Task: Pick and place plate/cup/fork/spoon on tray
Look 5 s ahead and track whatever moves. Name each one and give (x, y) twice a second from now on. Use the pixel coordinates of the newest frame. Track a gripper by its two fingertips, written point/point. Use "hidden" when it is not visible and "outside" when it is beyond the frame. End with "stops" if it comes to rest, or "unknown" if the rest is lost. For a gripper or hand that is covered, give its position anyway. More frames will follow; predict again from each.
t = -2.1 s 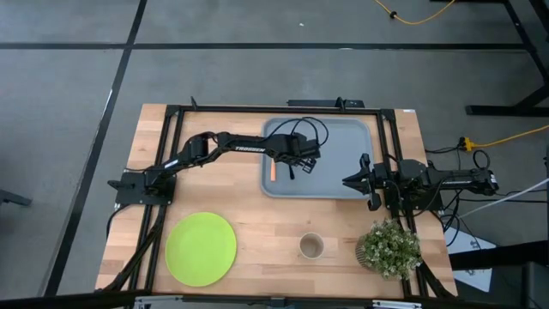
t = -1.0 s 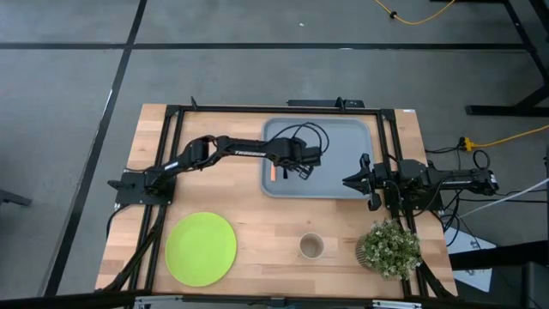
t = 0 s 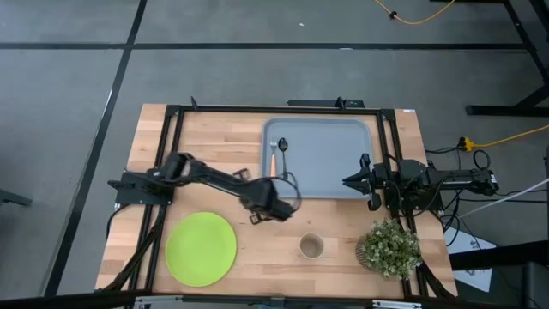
green plate: (201, 249) (209, 236) (218, 223) (226, 209) (225, 196) (223, 182) stops
robot's left gripper: (244, 192)/(244, 192) (209, 238)/(209, 238) (212, 239)/(212, 239) (233, 196)/(233, 196) (235, 168)/(235, 168) (252, 179)/(252, 179) (244, 181)/(247, 184) (250, 185)/(256, 189) (260, 179)/(266, 183) (250, 200)/(254, 207) (235, 207)/(239, 213)

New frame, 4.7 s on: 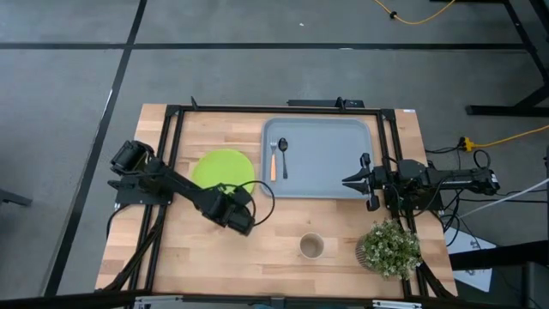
green plate: (223, 179) (223, 179) (223, 179) (209, 177) (251, 140) (304, 131) (309, 139) (314, 146) (318, 150) stops
robot's left gripper: (238, 203)/(243, 209) (234, 206)/(238, 212) (234, 200)/(238, 206) (232, 193)/(232, 193) (262, 161)/(262, 161) (299, 151)/(299, 151) (307, 167)/(307, 167) (309, 171)/(308, 172) (309, 171)/(308, 173) (319, 163)/(319, 164) (319, 146)/(320, 148)

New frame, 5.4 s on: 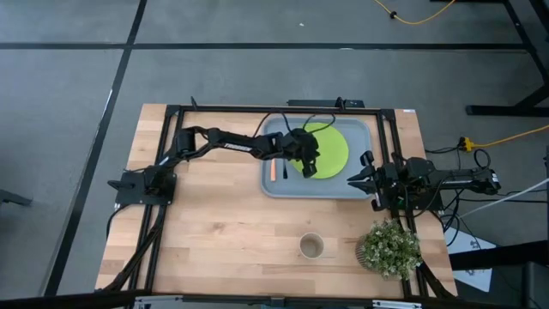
robot's left gripper: (321, 154)/(321, 154) (321, 150)/(322, 151) (315, 157)/(315, 157) (313, 169)/(313, 169) (315, 174)/(315, 174) (321, 180)/(321, 181) (326, 190)/(326, 190) (320, 220)/(320, 220) (315, 236)/(314, 237) (320, 212)/(320, 216) (339, 210)/(338, 215)

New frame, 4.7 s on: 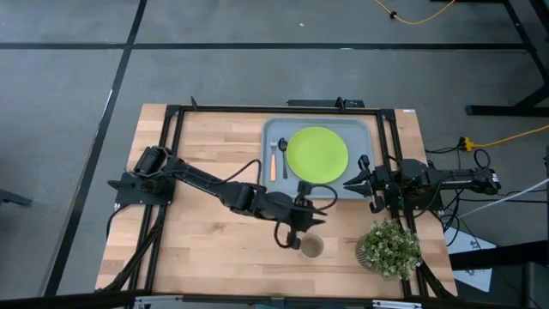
beige cup: (311, 245) (311, 245) (311, 245) (311, 245) (311, 245) (312, 251) (318, 263) (321, 270) stops
robot's left gripper: (327, 215)/(325, 221) (334, 197)/(335, 202) (315, 212)/(315, 218) (312, 224)/(312, 229) (311, 228)/(311, 233) (310, 229)/(310, 233) (309, 228)/(310, 233) (315, 239)/(313, 244) (321, 253)/(321, 256) (326, 291)/(326, 291) (324, 295)/(324, 295)

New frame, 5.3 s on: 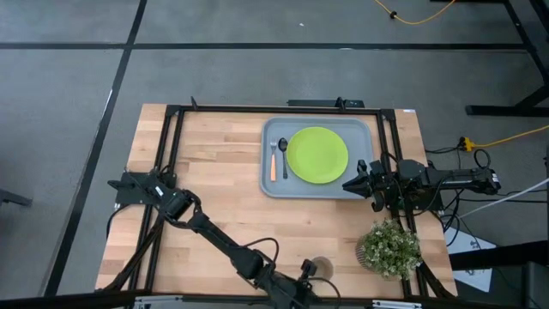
beige cup: (321, 270) (330, 270) (335, 270) (335, 270) (335, 270) (335, 270) (335, 270) (335, 270) (335, 270) (335, 270) (338, 261)
robot's left gripper: (322, 302)/(322, 302) (324, 304)/(324, 304) (327, 296)/(327, 296) (309, 229)/(309, 229) (314, 216)/(314, 216) (321, 237)/(321, 237) (337, 285)/(337, 285) (330, 305)/(330, 305) (329, 306)/(329, 306) (334, 304)/(334, 304) (337, 289)/(337, 289)
robot's right gripper: (343, 189)/(342, 186) (343, 189)/(342, 186) (344, 189)/(343, 187) (372, 216)/(369, 214) (386, 226)/(383, 224) (377, 217)/(374, 215) (379, 223)/(376, 220) (376, 229)/(373, 227) stops

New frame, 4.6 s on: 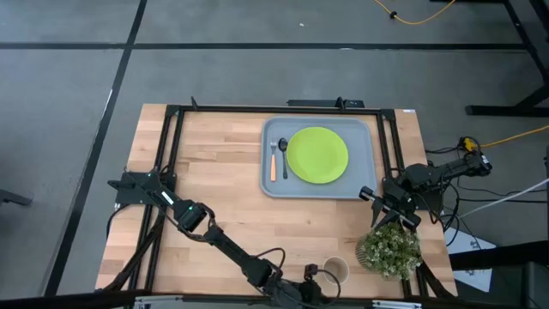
beige cup: (335, 270) (339, 259) (343, 244) (345, 222) stops
robot's left gripper: (334, 303)/(334, 303) (337, 284)/(337, 284) (341, 257)/(341, 257) (345, 235)/(345, 235) (331, 249)/(331, 249) (260, 224)/(260, 224) (240, 208)/(240, 208) (244, 205)/(244, 205) (239, 191)/(239, 191) (229, 185)/(229, 185) (224, 182)/(224, 182)
robot's right gripper: (375, 229)/(372, 227) (375, 229)/(372, 227) (375, 229)/(372, 227) (375, 229)/(372, 228) (375, 229)/(372, 227) (367, 221)/(364, 219) (362, 212)/(360, 209) (364, 205)/(362, 202) stops

